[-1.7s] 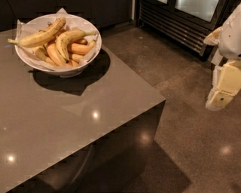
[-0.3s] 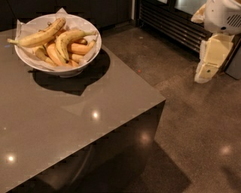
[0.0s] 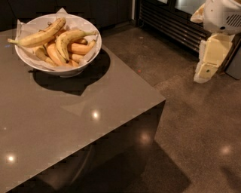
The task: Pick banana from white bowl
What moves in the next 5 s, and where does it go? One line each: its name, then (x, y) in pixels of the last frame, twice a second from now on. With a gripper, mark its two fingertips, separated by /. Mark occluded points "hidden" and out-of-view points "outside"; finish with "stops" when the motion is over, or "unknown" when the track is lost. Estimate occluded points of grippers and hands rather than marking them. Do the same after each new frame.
robot gripper: (199, 81)/(191, 20) (182, 66)/(169, 11) (172, 58)/(157, 5) (166, 53)/(151, 1) (154, 46)/(140, 0) (143, 38)/(129, 0) (134, 36)/(119, 0) (119, 35)/(103, 0) (105, 35)/(85, 2) (94, 34)/(74, 7) (88, 35)/(72, 14)

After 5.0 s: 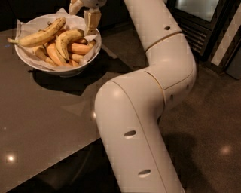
robot gripper: (88, 35)/(72, 14) (83, 38)/(68, 18) (82, 41)/(68, 22) (83, 43)/(69, 25) (86, 43)/(72, 26) (89, 38)/(73, 21) (93, 38)/(78, 22) (99, 38)/(85, 21) (102, 40)/(85, 15) (104, 42)/(80, 6) (101, 44)/(74, 5)

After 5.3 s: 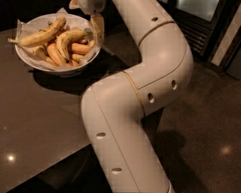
robot gripper: (99, 45)/(71, 8) (97, 45)/(67, 10) (96, 44)/(66, 10) (93, 43)/(68, 13) (90, 41)/(69, 15) (90, 40)/(71, 16) (92, 40)/(73, 15) (93, 40)/(76, 17) (94, 41)/(78, 18) (95, 42)/(81, 20) (94, 44)/(82, 23)

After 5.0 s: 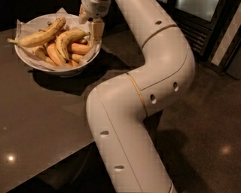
robot gripper: (94, 44)/(82, 23) (92, 42)/(84, 28) (89, 36)/(86, 31) (88, 35)/(86, 30) (90, 32)/(87, 29) (92, 28)/(89, 26) (94, 26)/(91, 24) (97, 30)/(89, 18) (103, 40)/(82, 0) (102, 41)/(81, 1) (96, 47)/(73, 7)

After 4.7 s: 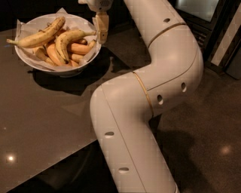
curved yellow banana: (68, 40) (68, 40) (68, 40) (68, 40) (68, 41) (69, 41) (68, 41) (67, 41) (64, 41) (60, 40) (58, 37)
robot gripper: (101, 43)/(79, 2) (93, 49)/(70, 10) (88, 53)/(62, 16) (82, 55)/(59, 21) (76, 49)/(62, 28) (72, 44)/(64, 33) (71, 44)/(64, 33) (70, 44)/(63, 32) (67, 42)/(60, 31) (64, 39)/(57, 28) (61, 35)/(54, 24)

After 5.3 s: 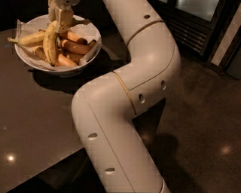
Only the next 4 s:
curved yellow banana: (57, 35) (54, 26) (52, 18) (51, 16) (47, 15) (49, 15) (52, 14) (50, 13) (53, 14)
robot gripper: (59, 32)/(52, 21) (54, 24)/(47, 13) (52, 14)/(46, 3) (50, 12)/(45, 1) (46, 10)/(42, 0) (47, 9)/(43, 0) (52, 8)/(47, 0) (48, 6)/(44, 0) (52, 6)/(48, 0)

